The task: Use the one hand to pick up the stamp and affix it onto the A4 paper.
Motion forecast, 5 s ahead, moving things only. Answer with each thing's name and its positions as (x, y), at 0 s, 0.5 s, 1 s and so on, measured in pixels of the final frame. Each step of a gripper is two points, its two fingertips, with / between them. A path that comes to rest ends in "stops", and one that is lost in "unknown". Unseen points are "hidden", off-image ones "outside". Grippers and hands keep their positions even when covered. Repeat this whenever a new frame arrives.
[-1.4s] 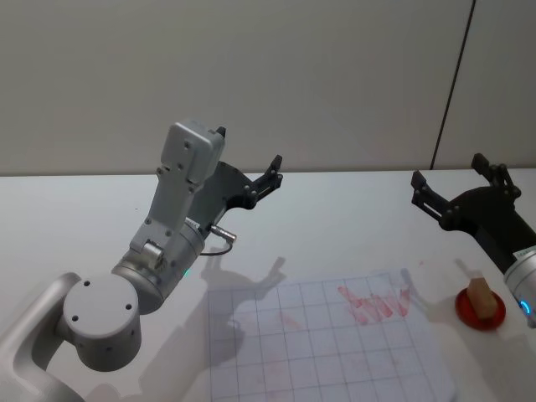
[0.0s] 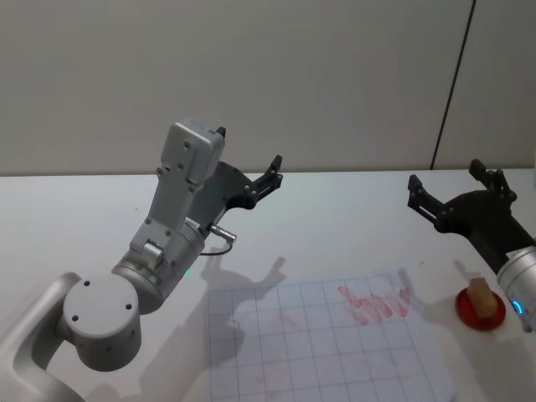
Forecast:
wooden stamp: (482, 298) (482, 298) (482, 298) (482, 298) (482, 298) (482, 298) (484, 301) (481, 293) (472, 267) (456, 247) (417, 251)
right gripper: (414, 178)/(476, 162) (428, 207)/(490, 193) (441, 236)/(504, 224) (454, 263)/(514, 253) (463, 282)/(510, 274) (474, 295)/(502, 291) (479, 298)/(501, 294) (478, 290)/(497, 286) (469, 265)/(488, 261) (454, 246)/(473, 241) (414, 249)/(432, 244)

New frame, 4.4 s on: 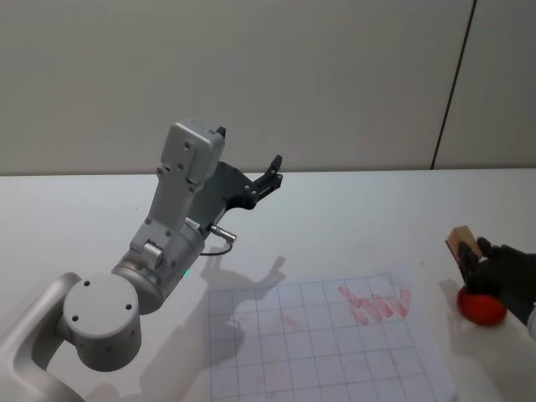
wooden stamp: (464, 246) (424, 250) (390, 256) (374, 272) (366, 283) (365, 287) (376, 270) (395, 240) (413, 211) (465, 236) (483, 267)
right gripper: (462, 245)/(482, 240) (422, 249)/(441, 243) (387, 254)/(404, 248) (371, 269)/(387, 264) (362, 281)/(378, 275) (361, 287)/(377, 281) (372, 272)/(389, 265) (391, 243)/(408, 237) (409, 214)/(428, 208) (460, 238)/(480, 233) (478, 268)/(499, 264)

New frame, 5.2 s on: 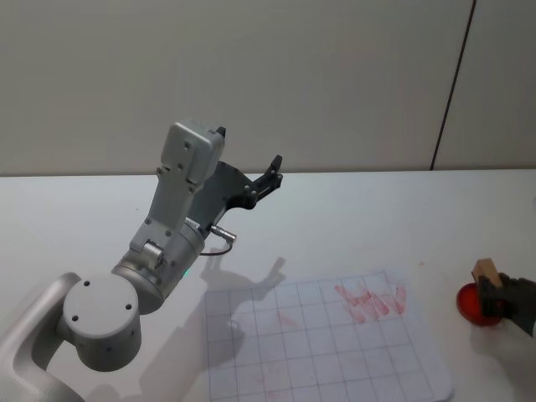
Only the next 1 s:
wooden stamp: (487, 279) (481, 294) (481, 294)
right gripper: (482, 279)/(502, 276) (469, 295)/(499, 291) (459, 288)/(516, 281)

